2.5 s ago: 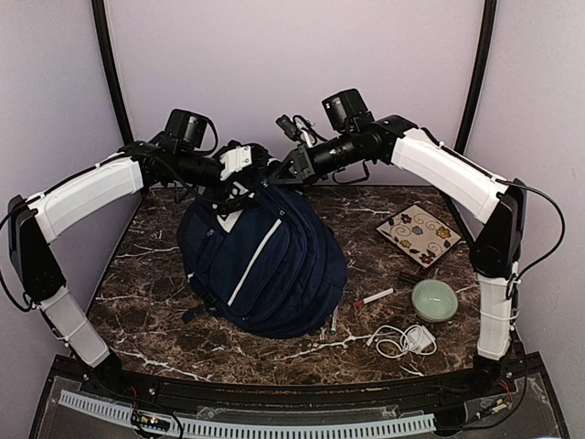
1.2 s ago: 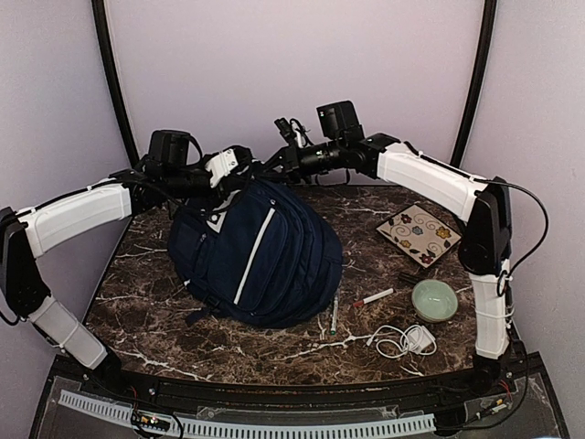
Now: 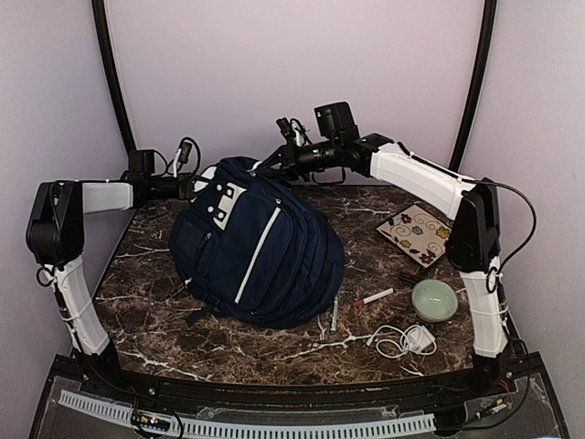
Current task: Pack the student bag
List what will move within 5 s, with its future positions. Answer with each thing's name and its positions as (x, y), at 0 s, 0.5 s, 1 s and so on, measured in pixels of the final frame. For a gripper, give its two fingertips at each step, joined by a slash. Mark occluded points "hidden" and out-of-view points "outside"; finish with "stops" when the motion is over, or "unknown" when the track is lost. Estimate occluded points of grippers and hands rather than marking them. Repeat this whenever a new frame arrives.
navy blue backpack: (257, 249) (257, 248) (252, 251) (249, 253) (248, 254) (245, 247) (242, 239) (240, 247) stops
robot's left gripper: (213, 185)/(216, 186) (213, 183)/(214, 184) (201, 192)/(204, 192) (175, 203)/(195, 202) (171, 197)/(192, 199) (176, 193)/(194, 197) (158, 150)/(176, 161) (203, 170)/(214, 203) (209, 205)/(204, 252) (204, 195)/(211, 241) (207, 220)/(208, 225)
robot's right gripper: (258, 170)/(259, 171) (258, 155)/(266, 160) (311, 166)/(325, 169) (317, 224)/(332, 225) (294, 231)/(305, 234) (287, 207)/(288, 208) (278, 184)/(279, 183) (278, 250)/(278, 248) (285, 250)/(285, 248) (288, 250)/(288, 248) (294, 252)/(294, 250)

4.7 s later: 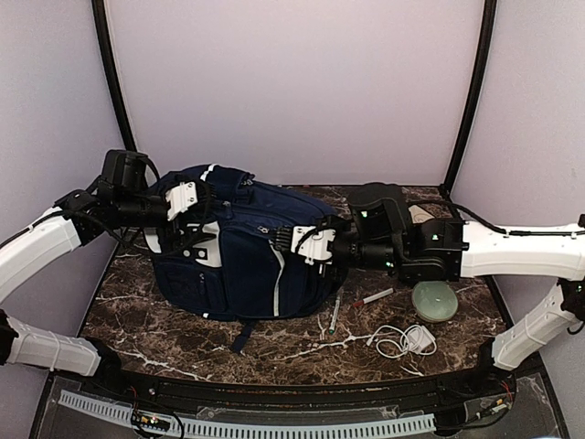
robot's left gripper: (206, 194)/(213, 237) (200, 234)/(201, 240) (199, 236)/(201, 242) (200, 239)/(202, 245) (200, 241)/(202, 247) stops
robot's right gripper: (289, 250)/(289, 248) (289, 260)/(293, 239) (219, 202)/(232, 192) (238, 244)/(248, 237) (234, 240)/(243, 234) (227, 246)/(234, 240) (241, 245)/(249, 240) (241, 247)/(242, 246) (282, 253)/(283, 253) (236, 235)/(243, 230) (233, 256)/(242, 248)

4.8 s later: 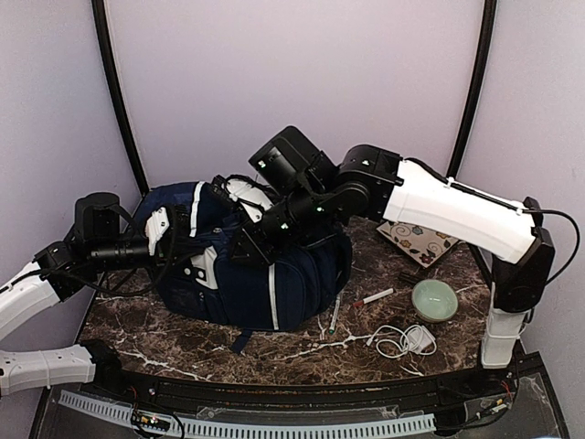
robot's right gripper: (230, 258)/(238, 251) (235, 256)/(246, 246) (254, 264)/(261, 255) (245, 257)/(255, 246) (247, 262)/(251, 256) (266, 283)/(267, 276) (306, 301)/(309, 291) (239, 301)/(260, 279) (267, 302)/(279, 271) (272, 298)/(281, 267) (266, 284)/(277, 254)

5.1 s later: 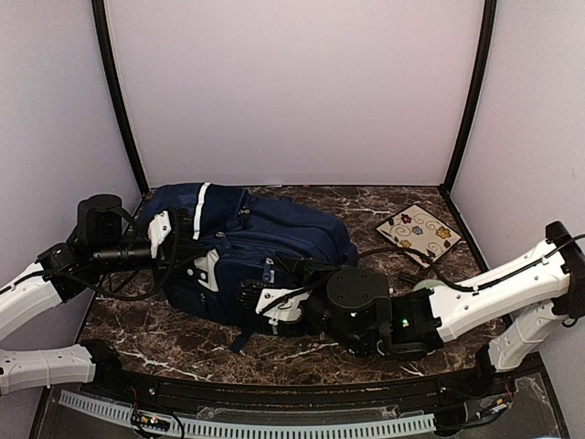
robot's left gripper: (205, 246)/(206, 252) (205, 246)/(206, 252) (205, 246)/(206, 252) (205, 246)/(207, 252) (205, 246)/(207, 252) (205, 246)/(207, 252) (204, 244)/(206, 250) (203, 243)/(205, 249) (210, 239)/(212, 245) (211, 229)/(214, 234) (211, 224)/(213, 229)
robot's right gripper: (266, 283)/(276, 253) (261, 278)/(272, 247) (256, 275)/(257, 267) (262, 269)/(266, 251) (262, 288)/(264, 268) (262, 277)/(263, 273) (275, 260)/(276, 258) (328, 278)/(328, 277) (336, 285)/(336, 285) (331, 294)/(331, 294) (319, 321)/(320, 320)

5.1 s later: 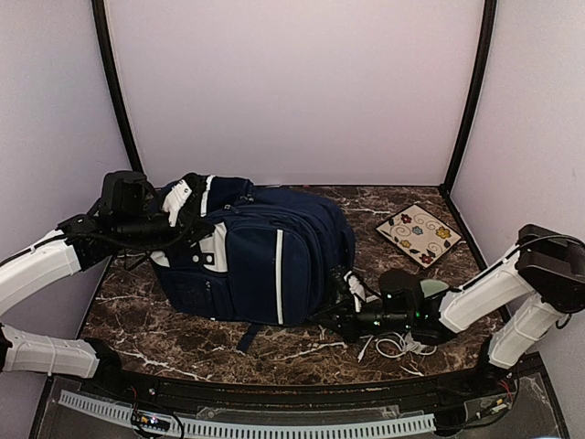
robot's left gripper: (209, 223)/(212, 227) (207, 219)/(210, 222) (200, 202)/(216, 211) (220, 195)/(244, 211) (247, 224)/(270, 245) (269, 247)/(294, 274) (277, 249)/(293, 268) (276, 248)/(278, 251) (265, 239)/(268, 242) (260, 237)/(263, 240) (260, 233)/(263, 236)
robot's right gripper: (315, 320)/(316, 319) (306, 325)/(306, 325) (292, 322)/(293, 321) (285, 307)/(285, 307) (279, 299)/(279, 299) (278, 298)/(278, 297) (278, 296)/(279, 296) (277, 293)/(277, 292) (256, 286)/(257, 286) (243, 292)/(248, 287) (261, 265)/(268, 259)

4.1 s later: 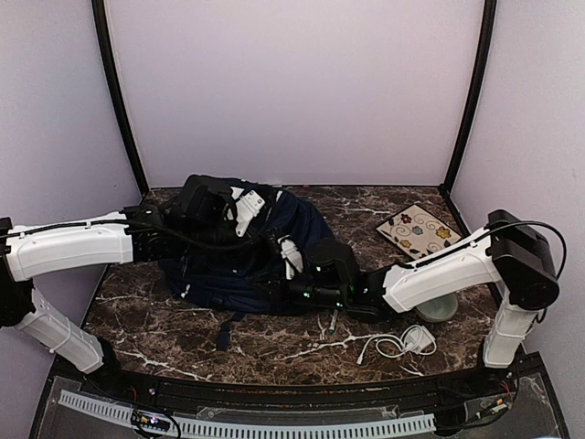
white marker with green cap: (335, 313) (335, 313) (335, 313) (335, 313) (335, 313) (335, 313) (335, 313) (338, 314) (346, 300) (317, 263) (257, 234)
robot's left gripper: (263, 238)/(266, 241) (259, 233)/(262, 236) (259, 232)/(262, 235) (246, 223)/(249, 226) (234, 226)/(237, 229) (237, 224)/(240, 227) (231, 225)/(234, 228) stops
robot's right gripper: (249, 285)/(250, 284) (247, 303)/(255, 294) (262, 259)/(270, 254) (272, 259)/(281, 256) (281, 263)/(292, 257) (339, 259)/(353, 255) (325, 302)/(340, 299) (331, 306)/(340, 304) (335, 301)/(337, 300) (328, 227)/(330, 228) (244, 213)/(247, 214)

